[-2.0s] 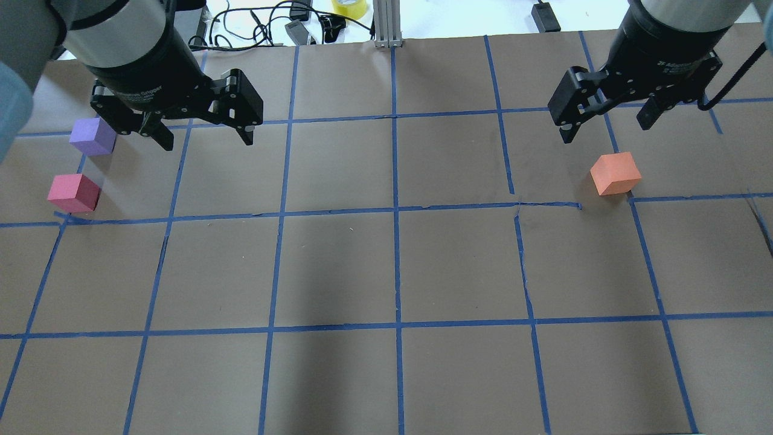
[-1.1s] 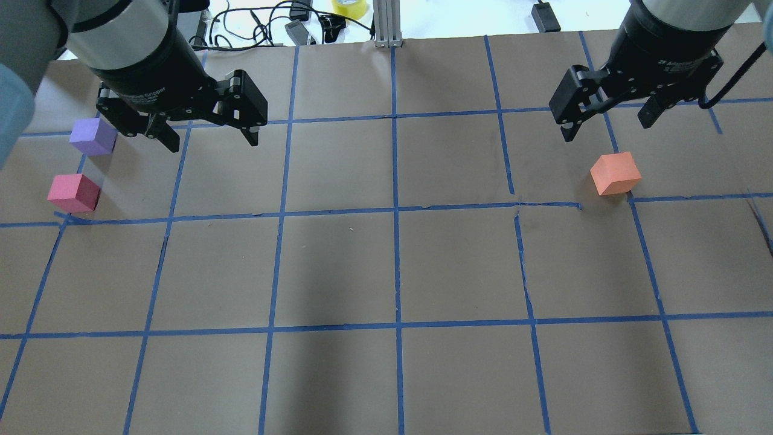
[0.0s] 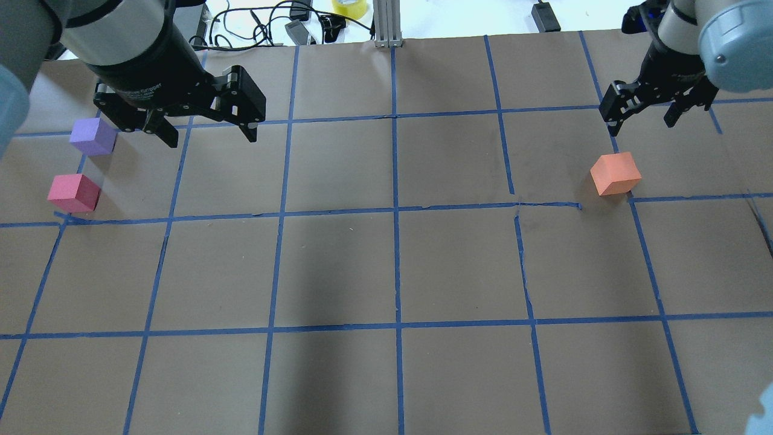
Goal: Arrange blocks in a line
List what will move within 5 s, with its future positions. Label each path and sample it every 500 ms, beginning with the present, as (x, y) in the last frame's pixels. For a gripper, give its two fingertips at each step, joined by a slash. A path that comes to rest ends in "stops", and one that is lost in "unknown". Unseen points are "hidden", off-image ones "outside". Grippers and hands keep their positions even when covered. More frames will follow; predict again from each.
orange block: (616, 174) (616, 174) (616, 174) (616, 174) (614, 169) (603, 160) (558, 144) (493, 142) (427, 159) (391, 173) (375, 183)
robot's right gripper: (614, 132)/(666, 123) (609, 151)/(650, 141) (597, 166)/(635, 158) (596, 174)/(631, 168) (607, 175)/(631, 171) (594, 161)/(618, 158) (549, 143)/(575, 141) (467, 133)/(494, 132) (411, 153)/(439, 154) (379, 170)/(406, 172) (363, 180)/(388, 181)

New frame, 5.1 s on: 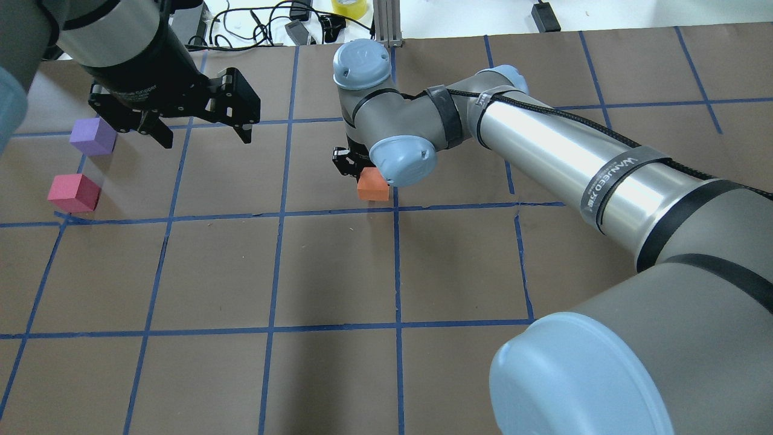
robot's left gripper: (175, 142)/(246, 137) (175, 143)/(246, 136) (176, 142)/(247, 135) (181, 137)/(250, 131) (199, 121)/(263, 115) (214, 122)/(274, 117) (236, 132)/(291, 127) (284, 142)/(334, 135) (326, 152)/(371, 147) (353, 166)/(396, 160) (356, 179)/(398, 174)
robot's right gripper: (363, 181)/(388, 182) (363, 183)/(388, 184) (366, 182)/(390, 181) (367, 183)/(391, 183) (364, 183)/(395, 182) (371, 170)/(413, 170) (434, 140)/(480, 139) (484, 126)/(538, 125) (535, 144)/(608, 139) (538, 93)/(608, 88) (534, 84)/(602, 79)

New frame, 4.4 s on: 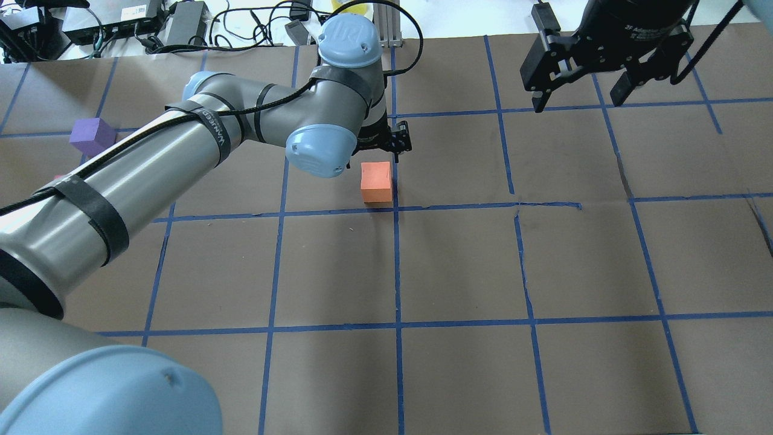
orange block: (377, 181) (377, 183) (378, 184) (378, 186) (358, 169) (282, 149) (197, 143) (112, 142) (72, 146) (61, 146) (66, 152)
robot's left gripper: (349, 163)/(393, 158) (355, 175)/(397, 170) (356, 185)/(397, 182) (363, 185)/(395, 183) (351, 171)/(374, 168) (277, 150)/(301, 146) (173, 143)/(198, 142) (100, 142)/(126, 141) (63, 150)/(88, 149) (52, 149)/(76, 148) (57, 155)/(80, 154)
robot's right gripper: (538, 107)/(610, 102) (536, 83)/(604, 77) (533, 88)/(600, 83) (534, 106)/(599, 101) (544, 108)/(613, 101) (546, 110)/(615, 103) stops

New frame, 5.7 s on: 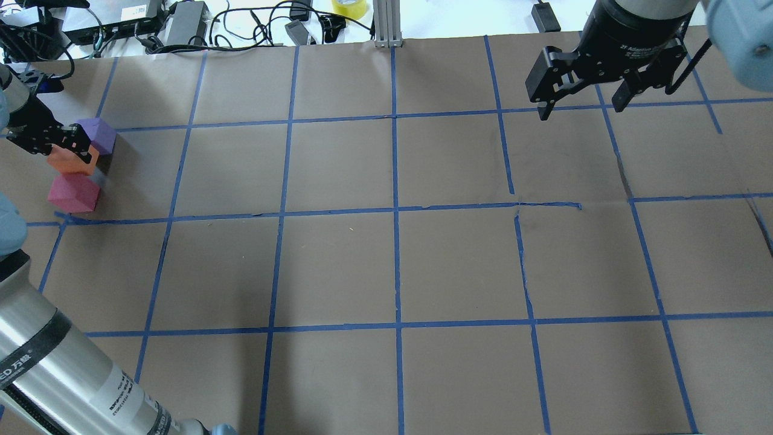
orange block: (74, 158) (79, 161) (84, 164) stops
robot's left gripper: (65, 161)/(87, 160) (73, 163)/(94, 161) (79, 167)/(100, 166) (79, 168)/(100, 167) (78, 167)/(99, 166) (77, 168)/(99, 168) (72, 168)/(101, 168) (47, 149)/(87, 151) (39, 109)/(87, 112) (156, 84)/(214, 86) (222, 101)/(285, 105)

